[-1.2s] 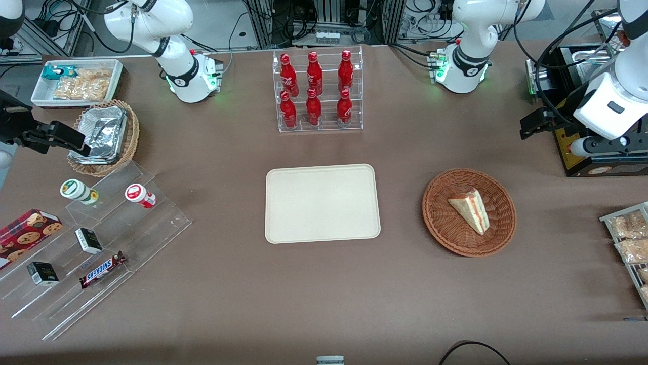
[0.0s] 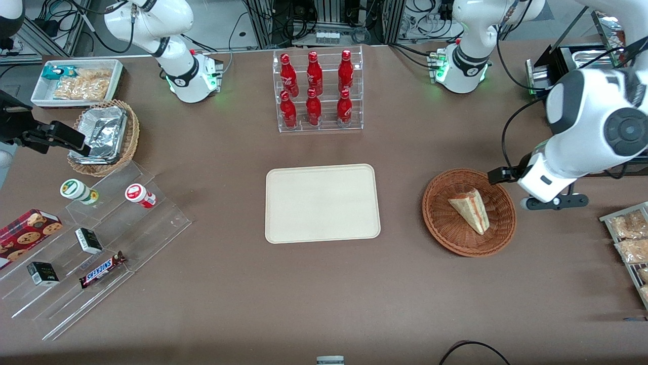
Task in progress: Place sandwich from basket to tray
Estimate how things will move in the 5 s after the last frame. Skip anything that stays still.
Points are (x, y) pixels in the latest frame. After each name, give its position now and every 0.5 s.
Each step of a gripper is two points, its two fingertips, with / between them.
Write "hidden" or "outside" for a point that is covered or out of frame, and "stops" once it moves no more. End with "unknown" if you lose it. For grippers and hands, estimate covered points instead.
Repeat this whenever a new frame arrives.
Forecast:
triangular sandwich: (471, 211) (471, 211) (471, 211) (471, 211) (471, 211) (466, 210) (460, 208) (454, 207) (412, 219) (355, 211) (328, 205)
gripper: (492, 182)/(526, 179) (475, 195)/(504, 190) (472, 198)/(494, 183) (470, 204)/(487, 185) (465, 209)/(481, 190) (463, 207)/(474, 194) (469, 203)/(474, 198) (451, 196)/(455, 193) (410, 205)/(414, 203) (355, 198)/(359, 197) (326, 191)/(330, 190)

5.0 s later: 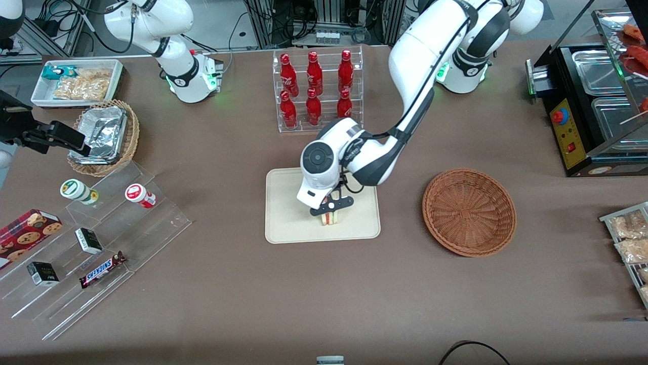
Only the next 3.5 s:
gripper: (325, 191)/(329, 190) (318, 193)/(327, 190) (304, 196)/(330, 188) (322, 184)/(351, 176) (372, 195)/(403, 185) (416, 193)/(449, 184) (464, 170)/(500, 163) (516, 145)/(556, 141)

